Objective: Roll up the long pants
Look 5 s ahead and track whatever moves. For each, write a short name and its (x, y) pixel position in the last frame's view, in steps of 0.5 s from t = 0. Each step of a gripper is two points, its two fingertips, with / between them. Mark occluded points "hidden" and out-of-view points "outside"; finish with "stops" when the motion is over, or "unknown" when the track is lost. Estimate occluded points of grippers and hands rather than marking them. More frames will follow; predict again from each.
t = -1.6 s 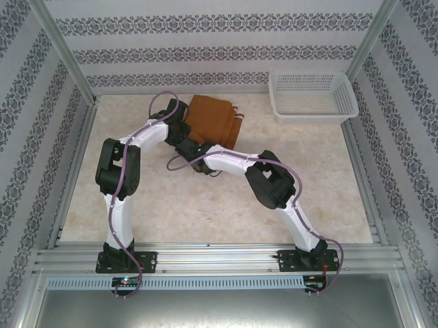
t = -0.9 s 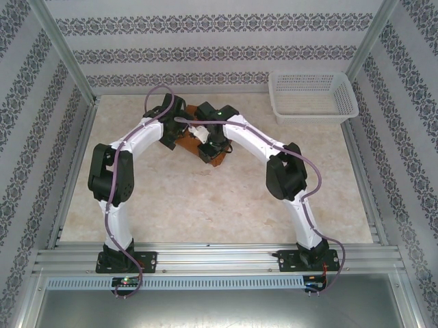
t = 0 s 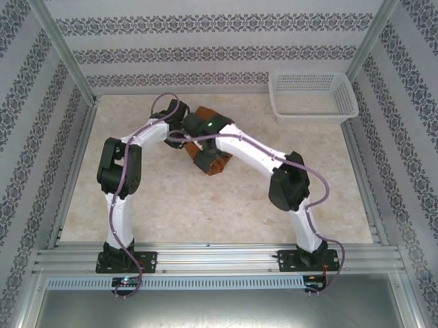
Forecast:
brown long pants: (210, 139) (212, 138) (215, 136) (216, 135) (216, 136) (215, 137) (214, 137) (213, 137) (216, 141) (221, 144) (226, 145)
robot's left gripper: (183, 143)/(186, 139) (185, 142)/(188, 138) (186, 141)/(189, 137) (186, 141)/(190, 137) (187, 142)/(190, 138) (181, 149)/(195, 132) (177, 140)/(192, 123) (174, 132)/(182, 121) (192, 130)/(199, 122) (203, 131)/(217, 118) (205, 134)/(221, 125)
robot's right gripper: (208, 165)/(224, 147) (207, 154)/(207, 153) (199, 175)/(209, 153) (210, 168)/(217, 152) (216, 160)/(217, 159) (214, 160)/(216, 159) (212, 160)/(214, 161) (209, 155)/(210, 156) (210, 159)/(211, 159) (215, 159)/(216, 160) (218, 160)/(219, 161)

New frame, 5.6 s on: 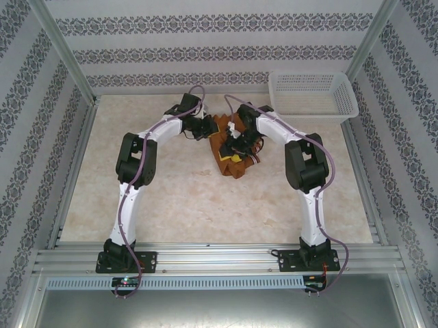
brown long pants: (233, 146) (235, 140) (235, 139) (235, 142) (226, 146) (218, 148) (218, 150) (218, 152) (211, 155) (206, 158) (206, 158)
robot's left gripper: (216, 134)/(217, 133) (214, 135)/(215, 134) (213, 136)/(214, 135) (210, 138)/(214, 135) (198, 140)/(215, 128) (199, 141)/(215, 129) (211, 139)/(213, 137) (204, 140)/(208, 138) (193, 142)/(197, 141) (188, 144)/(193, 144) (188, 144)/(192, 144)
robot's right gripper: (222, 160)/(229, 162) (200, 161)/(220, 143) (226, 164)/(238, 147) (233, 161)/(235, 160) (225, 159)/(228, 159) (218, 159)/(219, 160) (224, 160)/(231, 166) (239, 139)/(255, 143) (210, 156)/(223, 154) (228, 142)/(245, 148) (216, 145)/(227, 156)

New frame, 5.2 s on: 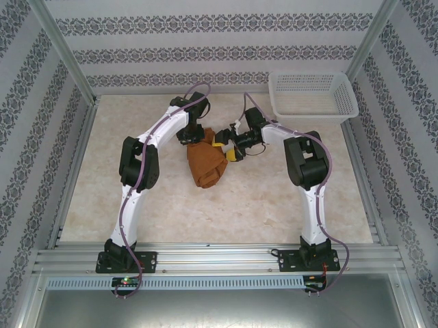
brown long pants: (206, 158) (202, 159) (199, 161) (200, 161) (202, 161) (202, 159) (200, 151) (197, 143) (205, 115) (242, 62) (297, 66)
robot's left gripper: (188, 145)/(193, 144) (186, 145)/(191, 144) (186, 145)/(190, 145) (186, 145)/(190, 145) (186, 145)/(190, 145) (186, 146)/(190, 145) (185, 146)/(189, 145) (171, 136)/(193, 132) (139, 104)/(164, 95) (143, 121)/(168, 114) (142, 123)/(166, 117)
robot's right gripper: (213, 145)/(222, 157) (204, 148)/(214, 159) (202, 147)/(212, 159) (202, 146)/(211, 158) (204, 164)/(221, 165) (209, 162)/(227, 158) (202, 162)/(213, 168) (197, 161)/(199, 163) (207, 119)/(209, 122) (239, 63)/(240, 67) (296, 76)/(296, 80)

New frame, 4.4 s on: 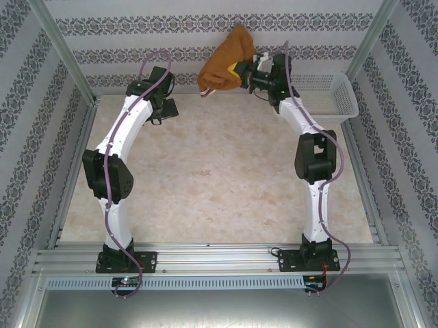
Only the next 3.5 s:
brown long pants: (229, 62) (296, 63) (303, 81) (307, 92) stops
robot's left gripper: (143, 121)/(168, 114) (142, 122)/(166, 116) (147, 129)/(169, 122) (146, 136)/(168, 128) (147, 136)/(169, 128) (133, 136)/(156, 129) (119, 163)/(143, 157) (120, 156)/(144, 152)
robot's right gripper: (230, 70)/(230, 73) (290, 67)/(290, 71) (299, 83)/(300, 87) (304, 90)/(305, 94) (310, 75)/(317, 93) (304, 91)/(325, 102) (291, 150)/(314, 154) (286, 145)/(310, 147)

